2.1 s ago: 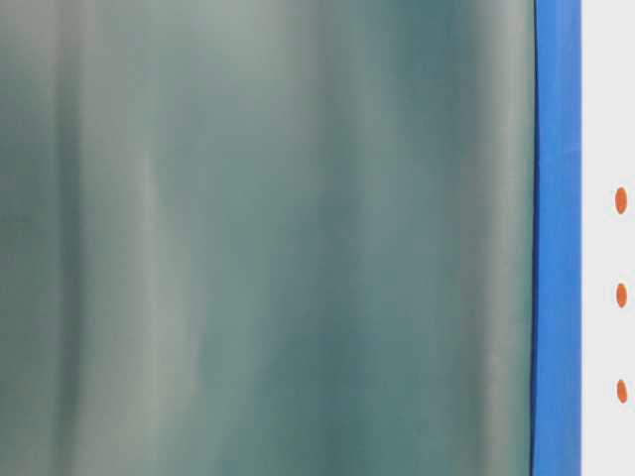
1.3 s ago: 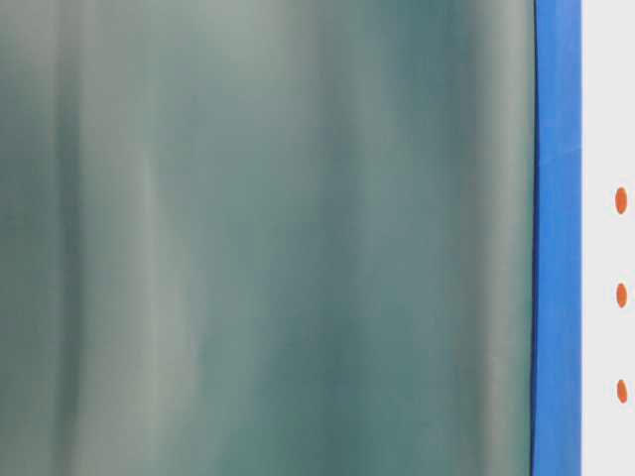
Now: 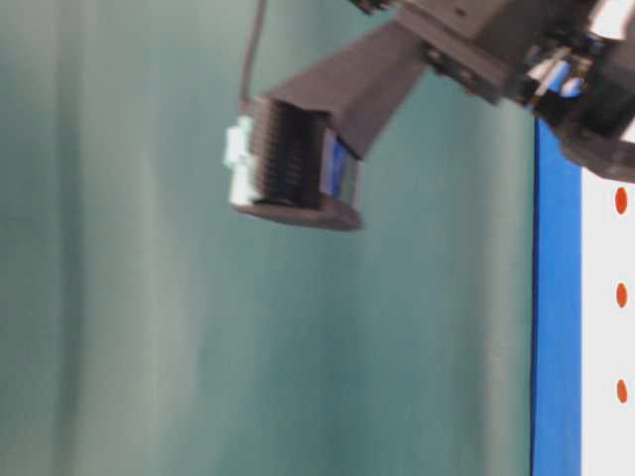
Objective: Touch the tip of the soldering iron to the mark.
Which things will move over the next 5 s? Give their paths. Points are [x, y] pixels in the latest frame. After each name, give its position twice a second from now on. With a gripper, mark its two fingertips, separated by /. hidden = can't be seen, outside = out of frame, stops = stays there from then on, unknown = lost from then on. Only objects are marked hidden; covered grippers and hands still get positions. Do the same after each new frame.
red soldering iron: hidden hidden hidden hidden hidden [565, 204] [480, 229] [435, 220] [431, 208] [451, 153] [454, 146]
black robot gripper: outside outside outside outside [633, 148]/[633, 154] [601, 109]/[588, 122] [512, 154]/[503, 164] [457, 172]/[451, 179] [449, 163]/[444, 169] [460, 108]/[455, 114] [462, 99]/[457, 105]

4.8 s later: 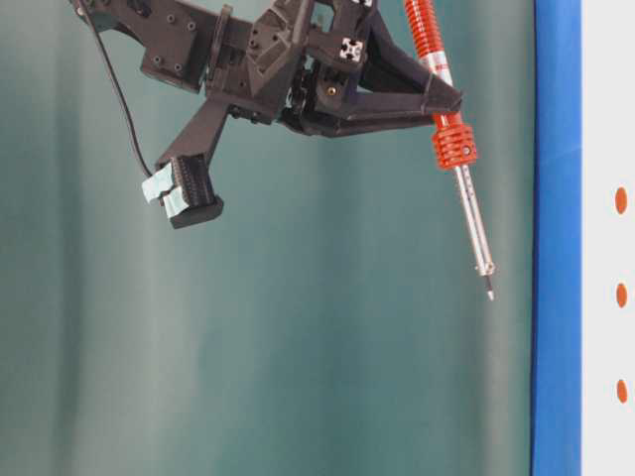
red soldering iron: [454, 144] [452, 149] [501, 189] [548, 219] [580, 233] [577, 235] [576, 235] [578, 234] [579, 234] [579, 234] [569, 236]
black robot gripper: [462, 97]/[457, 103] [461, 102]/[456, 108] [509, 144]/[504, 150] [555, 175]/[551, 181] [588, 186]/[583, 192] [585, 188]/[580, 194] [585, 188]/[580, 194] [587, 188]/[582, 194] [587, 187]/[582, 193] [587, 187]/[582, 193] [578, 190]/[573, 196]

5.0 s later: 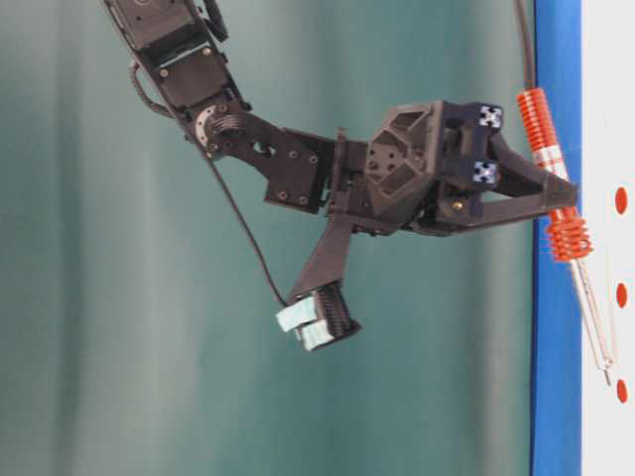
red soldering iron: [569, 236] [439, 240] [444, 225] [455, 174] [466, 144] [527, 142] [578, 142] stops
black robot gripper: [577, 190]/[573, 196] [451, 193]/[446, 199] [455, 178]/[451, 184] [464, 128]/[459, 134] [474, 98]/[469, 104] [534, 96]/[529, 102] [586, 95]/[581, 101] stops

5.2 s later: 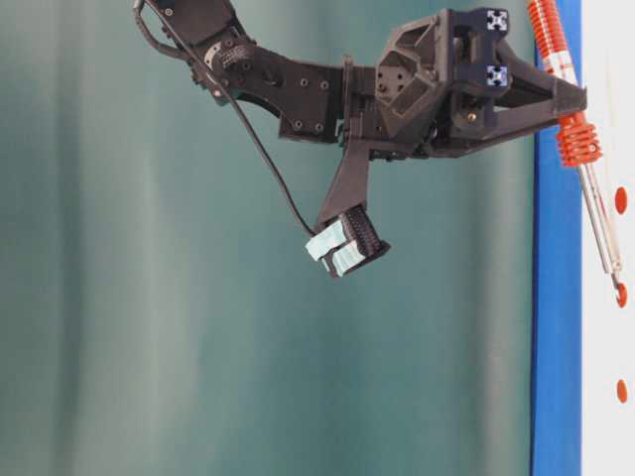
red soldering iron: [578, 142] [496, 151] [414, 160] [404, 89] [431, 46] [489, 45] [561, 45] [579, 45] [580, 45] [580, 45] [567, 48]
black robot gripper: [586, 95]/[581, 101] [505, 105]/[500, 111] [423, 114]/[418, 120] [412, 43]/[407, 49] [438, 0]/[433, 4] [496, 0]/[491, 4] [568, 0]/[563, 3] [586, 0]/[581, 3] [588, 0]/[583, 2] [588, 0]/[583, 3] [575, 2]/[570, 6]

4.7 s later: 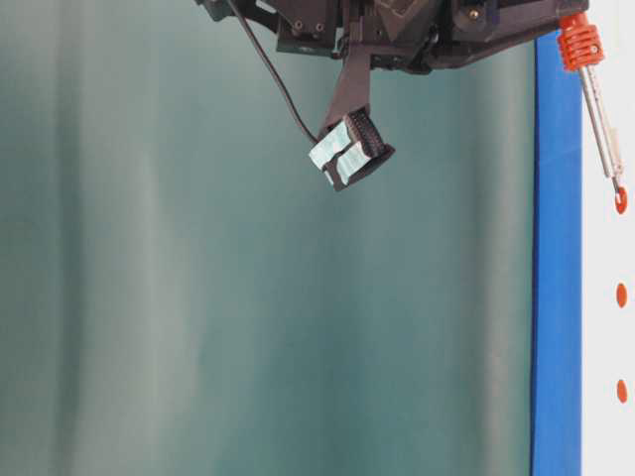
red soldering iron: [580, 45] [558, 50] [524, 55] [405, 60] [408, 59] [443, 0] [517, 0] [553, 13] [578, 89] [587, 246] [602, 266]
black robot gripper: [588, 0]/[583, 3] [566, 3]/[561, 8] [532, 7]/[527, 13] [417, 12]/[412, 18] [421, 10]/[416, 16] outside outside outside [626, 38]/[611, 44] [631, 135]/[621, 153] [633, 177]/[633, 193]

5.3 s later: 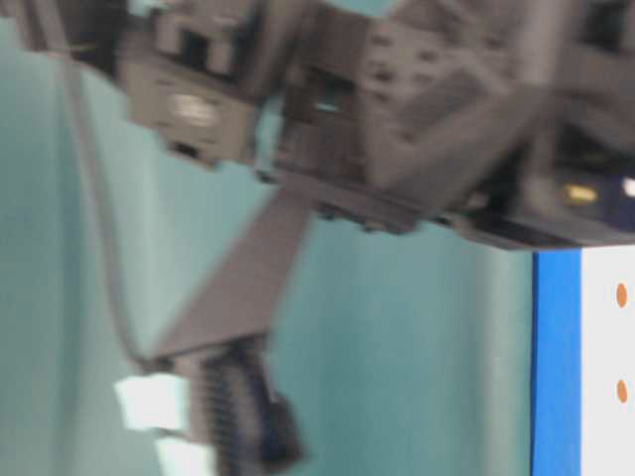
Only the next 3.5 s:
black robot gripper: [633, 203]/[633, 218] outside outside outside outside [625, 214]/[609, 235] [562, 186]/[490, 210] [474, 241]/[442, 238]

